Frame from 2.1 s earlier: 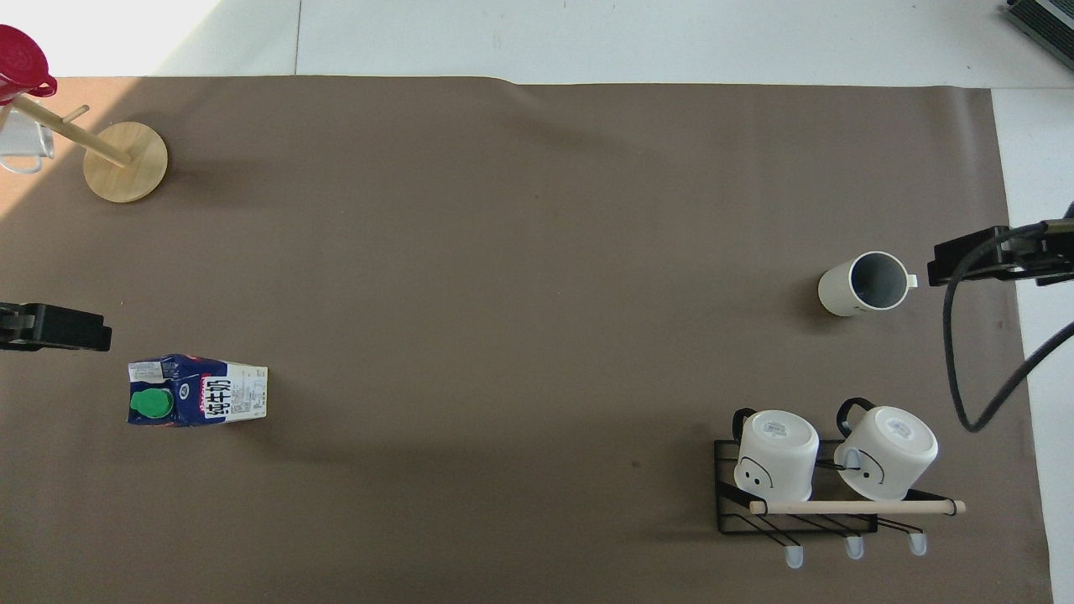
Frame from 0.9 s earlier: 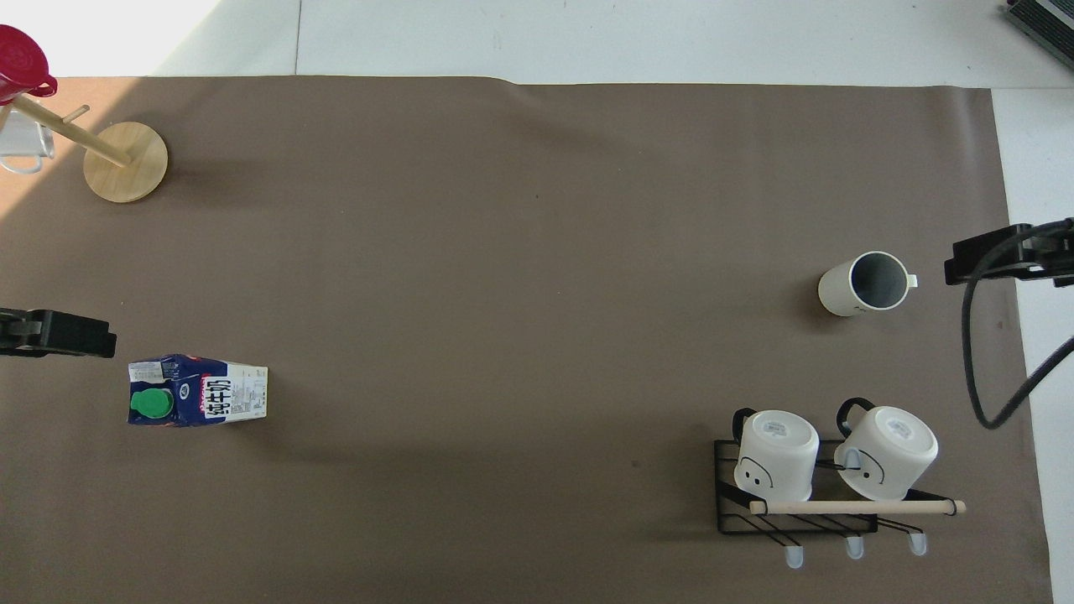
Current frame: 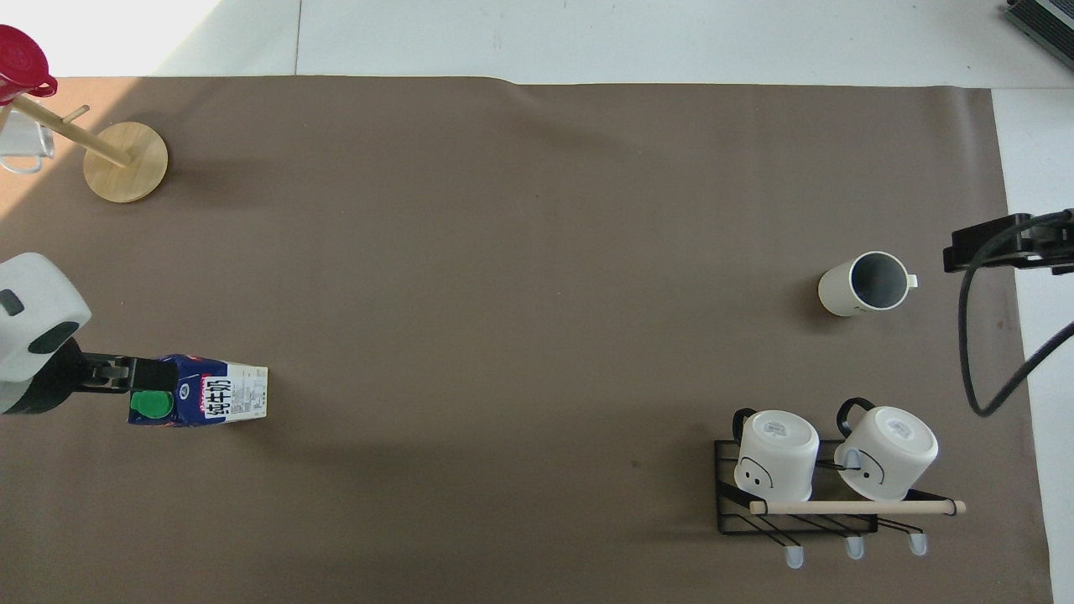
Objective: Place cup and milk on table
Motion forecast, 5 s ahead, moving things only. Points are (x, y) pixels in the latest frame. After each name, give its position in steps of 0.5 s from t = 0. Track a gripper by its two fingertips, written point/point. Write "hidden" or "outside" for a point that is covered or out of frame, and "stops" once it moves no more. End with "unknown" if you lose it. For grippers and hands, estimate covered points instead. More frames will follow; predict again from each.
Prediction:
white cup with dark interior: (866, 284) (866, 284) (866, 284) (866, 284) (866, 284) (866, 284) (866, 284) (867, 284) (866, 281) (822, 274) (714, 288)
robot's left gripper: (167, 377)/(82, 376) (168, 379)/(84, 378) (171, 381)/(87, 380) (174, 382)/(90, 381) (187, 383)/(106, 381) (205, 388)/(128, 386) (210, 389)/(135, 382) (201, 390)/(132, 383) (195, 388)/(140, 383) (192, 387)/(143, 383) (186, 385)/(148, 382)
robot's right gripper: (1054, 260)/(952, 258) (1028, 231)/(931, 229) (971, 223)/(886, 221) (934, 252)/(860, 250) (902, 267)/(837, 266) (878, 280)/(824, 281) (869, 285)/(823, 287) (844, 287)/(841, 287) (842, 280)/(840, 280) (789, 259)/(786, 259) (693, 282)/(690, 282)

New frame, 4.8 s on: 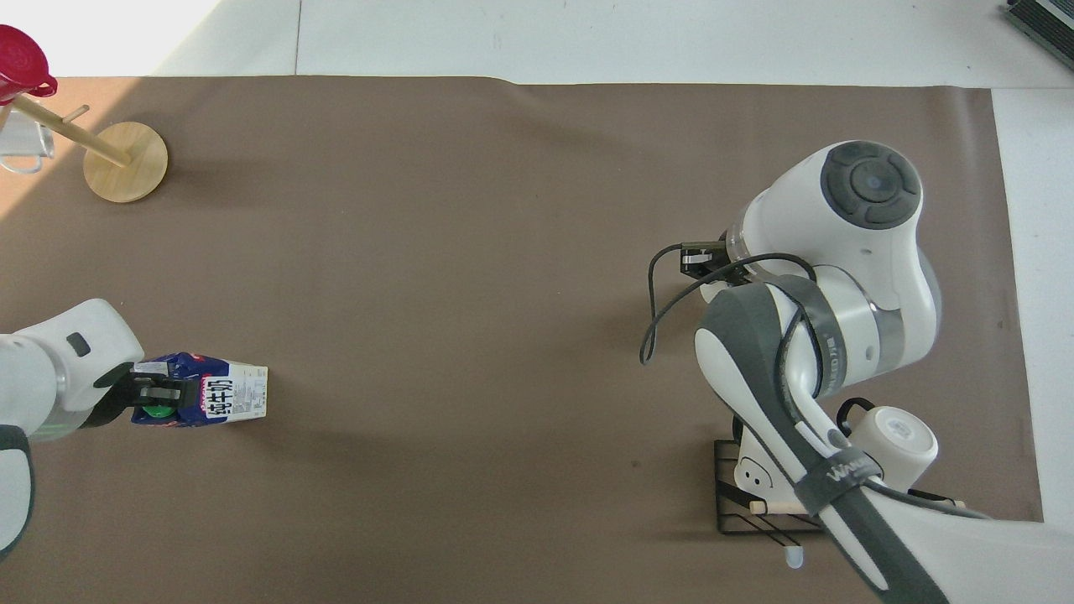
blue and white milk carton: (200, 389) (186, 367) (170, 350) (164, 350) (181, 358) (235, 367) (283, 377) (404, 397) (442, 399) (458, 399) (458, 399)
white cup with dark interior: (740, 277) (654, 313) hidden hidden hidden (567, 374) stops
robot's left gripper: (187, 387)/(148, 383) (173, 368)/(135, 365) (146, 347)/(109, 344) (148, 352)/(110, 350) (177, 354)/(139, 354) (245, 363)/(208, 366) (345, 387)/(309, 392) (426, 383)/(393, 387) (458, 390)/(427, 394) (469, 390)/(421, 396) (473, 379)/(397, 392)
robot's right gripper: (716, 276)/(713, 275) (636, 304)/(633, 304) (570, 344)/(567, 344) (546, 364)/(543, 364) (557, 366)/(518, 362) (618, 321)/(549, 304) (755, 289)/(678, 265) (881, 292)/(796, 270) (924, 289)/(835, 272) (953, 281)/(859, 270) (958, 284)/(863, 273)

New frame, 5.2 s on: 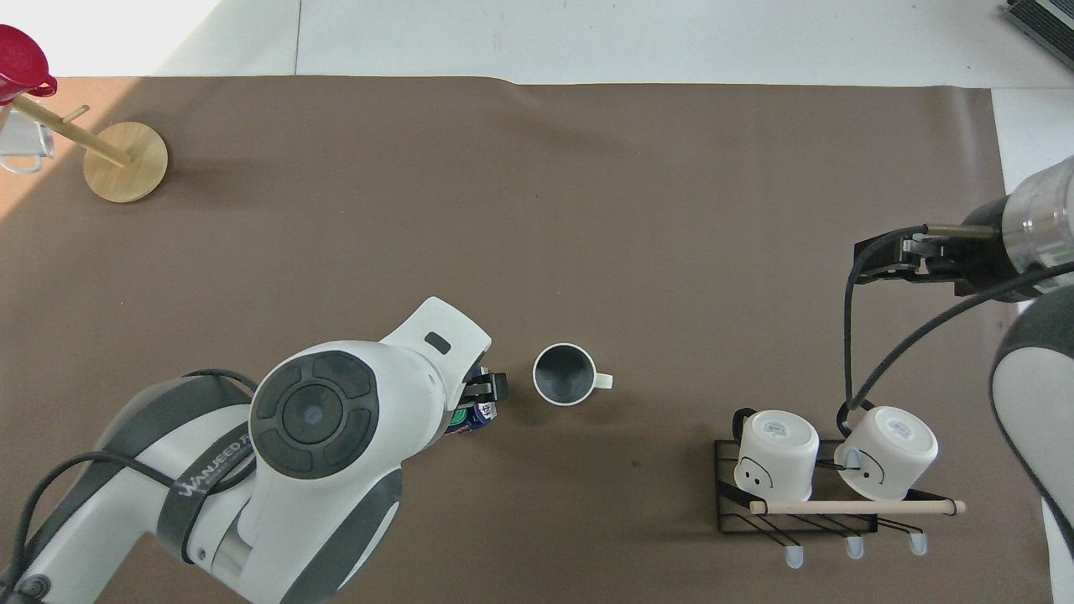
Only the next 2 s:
robot's left gripper: (439, 361)/(360, 379) (297, 319)/(207, 333) (209, 325)/(114, 327) (176, 322)/(79, 326) (146, 323)/(49, 326)

